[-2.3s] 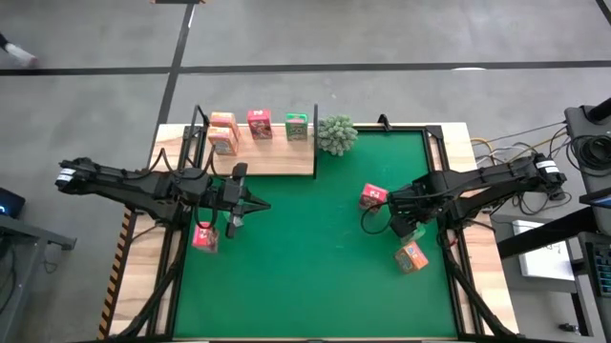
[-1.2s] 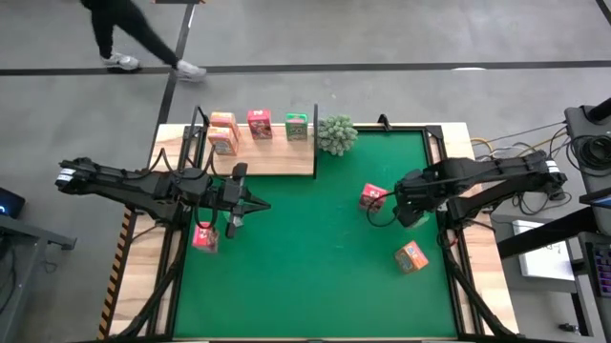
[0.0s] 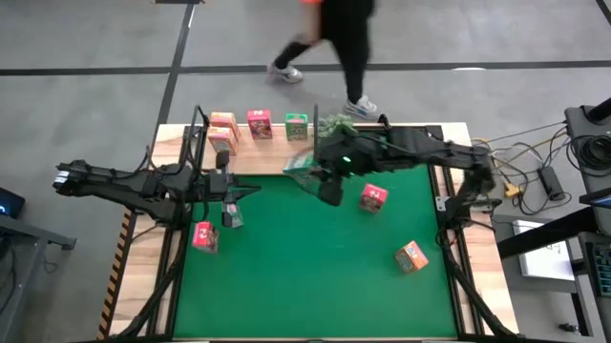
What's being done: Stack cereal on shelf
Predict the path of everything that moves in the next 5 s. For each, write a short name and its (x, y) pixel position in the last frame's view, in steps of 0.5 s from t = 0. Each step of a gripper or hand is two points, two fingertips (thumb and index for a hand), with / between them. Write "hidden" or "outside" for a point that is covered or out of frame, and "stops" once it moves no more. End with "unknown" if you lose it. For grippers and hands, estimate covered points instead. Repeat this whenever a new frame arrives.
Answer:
green cereal box: (302, 171) (295, 148) (295, 152) (294, 151) (294, 149) stops
robot's right gripper: (312, 172)/(315, 162) (298, 153)/(298, 144) (297, 157)/(297, 148) (294, 155)/(294, 143) (293, 154)/(294, 139) (286, 146)/(286, 138) (286, 143)/(286, 143) (290, 146)/(290, 145) (291, 144)/(291, 144) stops

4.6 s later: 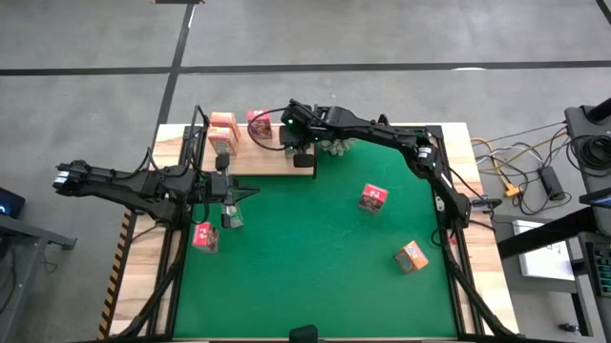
red cereal box: (373, 198) (373, 198) (373, 198) (373, 198) (373, 198) (373, 198) (373, 198) (373, 198) (373, 198) (371, 198) (361, 194)
robot's right gripper: (293, 141)/(293, 141) (292, 140)/(292, 140) (290, 140)/(290, 140) (279, 169)/(279, 168) (311, 201)/(311, 201) (323, 203)/(323, 203) (353, 195)/(353, 195) (371, 196)/(373, 190) (377, 206)/(383, 191) (374, 204)/(378, 193) (369, 199)/(372, 191)

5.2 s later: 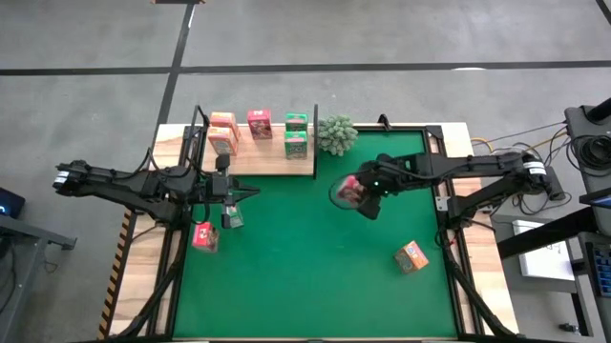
red cereal box: (351, 191) (309, 187) (273, 173) (265, 162) (263, 155) (265, 150) (265, 145) stops
robot's left gripper: (260, 189)/(260, 189) (258, 188)/(258, 188) (249, 184)/(249, 184) (244, 182)/(244, 182) stops
robot's right gripper: (357, 194)/(361, 186) (318, 189)/(320, 180) (282, 175)/(283, 165) (268, 162)/(268, 154) (266, 157)/(267, 148) (266, 155)/(268, 142) (263, 149)/(265, 138) (260, 147)/(263, 135) (261, 146)/(264, 133) (270, 137)/(270, 137) (266, 137)/(266, 136)

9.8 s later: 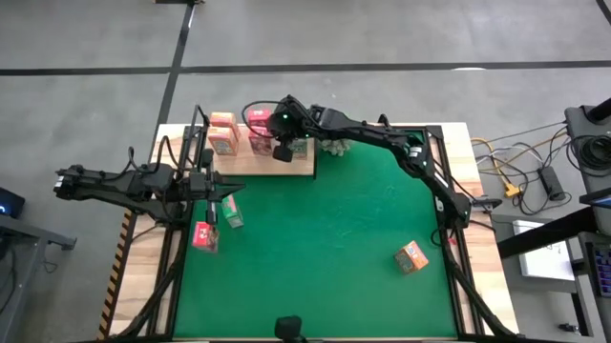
human hand: outside (289, 341)/(293, 338) outside outside outside outside outside (277, 341)/(282, 334) (270, 341)/(274, 336) (273, 341)/(278, 333) (276, 341)/(281, 333)
robot's right gripper: (273, 133)/(273, 133) (267, 134)/(267, 134) (263, 132)/(263, 132) (251, 136)/(251, 136) (258, 136)/(258, 136) (252, 129)/(252, 129) (259, 132)/(259, 131) (259, 131)/(260, 131) (251, 128)/(251, 128) (255, 130)/(255, 129) (258, 131)/(259, 131)

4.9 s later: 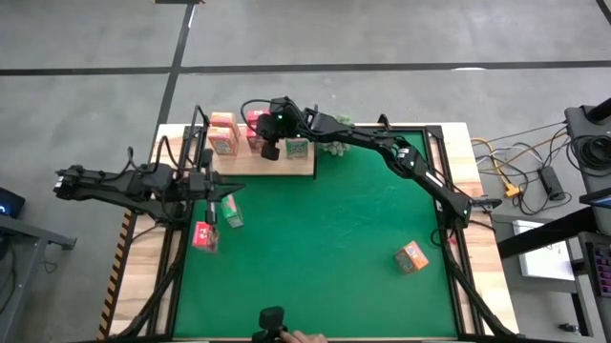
robot's left gripper: (245, 184)/(245, 184) (245, 184)/(245, 184) (246, 184)/(246, 184) (258, 197)/(258, 197) (247, 216)/(247, 216) (245, 225)/(245, 225) (255, 229)/(255, 229) (267, 231)/(267, 231) (240, 217)/(240, 217) (228, 213)/(238, 214) (222, 209)/(239, 211)
robot's right gripper: (258, 131)/(258, 131) (258, 131)/(258, 131) (272, 148)/(272, 147) (299, 187)/(299, 187) (312, 202)/(312, 202) (303, 190)/(303, 190) (309, 166)/(309, 166) (318, 148)/(318, 148) (319, 140)/(319, 140) stops

